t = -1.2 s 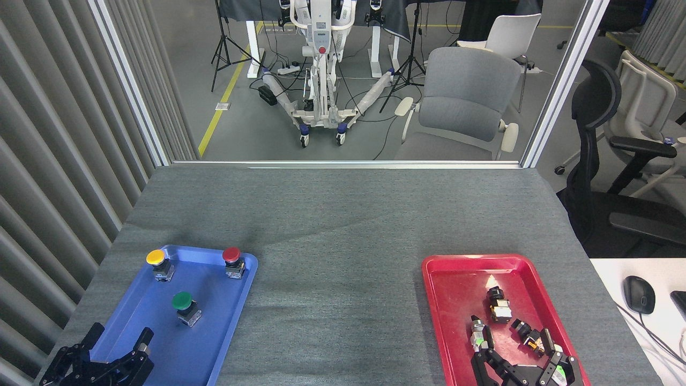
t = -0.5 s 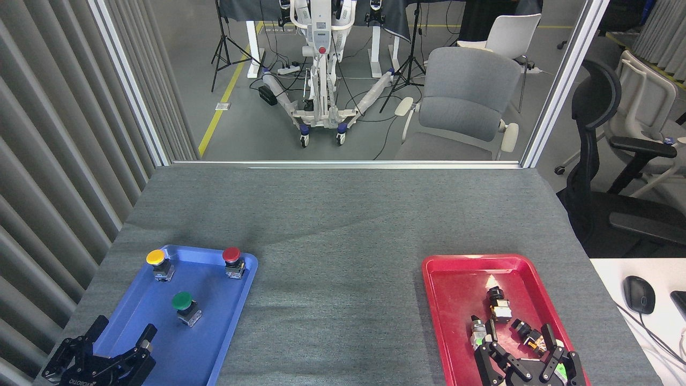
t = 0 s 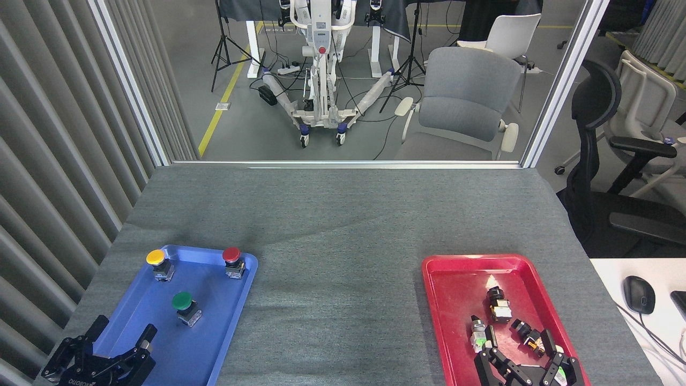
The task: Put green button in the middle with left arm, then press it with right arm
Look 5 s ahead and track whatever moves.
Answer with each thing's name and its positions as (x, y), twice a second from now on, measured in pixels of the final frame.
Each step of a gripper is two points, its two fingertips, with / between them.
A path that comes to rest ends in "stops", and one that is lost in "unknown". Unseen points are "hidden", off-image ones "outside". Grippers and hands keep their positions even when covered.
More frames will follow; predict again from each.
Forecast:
green push button: (187, 309) (187, 309) (187, 309) (187, 309) (187, 309) (187, 309) (187, 309) (182, 309) (268, 298) (333, 297) (335, 311)
robot's left gripper: (105, 313)/(150, 321) (105, 316)/(150, 324) (104, 313)/(148, 321) (102, 316)/(146, 323) (131, 313)/(171, 324) (170, 310)/(206, 320) (170, 302)/(206, 309) (186, 302)/(186, 302) (270, 268)/(270, 268) (344, 297)/(344, 297) (320, 297)/(349, 319)

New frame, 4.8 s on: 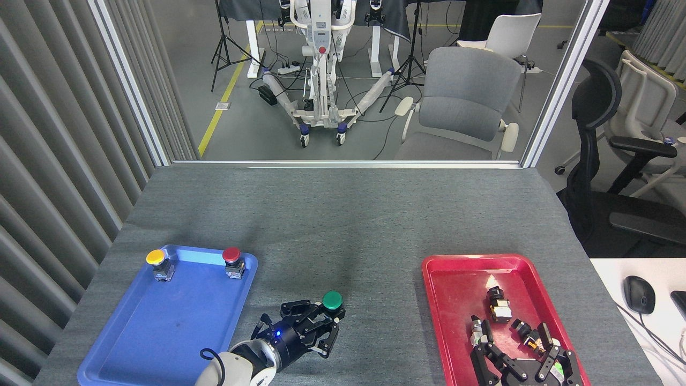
robot's left gripper: (339, 302)/(340, 303) (326, 304)/(357, 327) (223, 290)/(261, 307) (135, 314)/(183, 318) (134, 317)/(180, 320) (133, 318)/(179, 320) (135, 319)/(181, 321) (134, 318)/(181, 320) stops
robot's right gripper: (538, 322)/(486, 321) (515, 316)/(465, 317) (491, 302)/(450, 305) (382, 273)/(382, 273) (337, 286)/(337, 286) (352, 305)/(352, 305) (351, 306)/(351, 306) (329, 305)/(329, 305) (328, 303)/(328, 303) (388, 270)/(343, 279) (486, 310)/(439, 311)

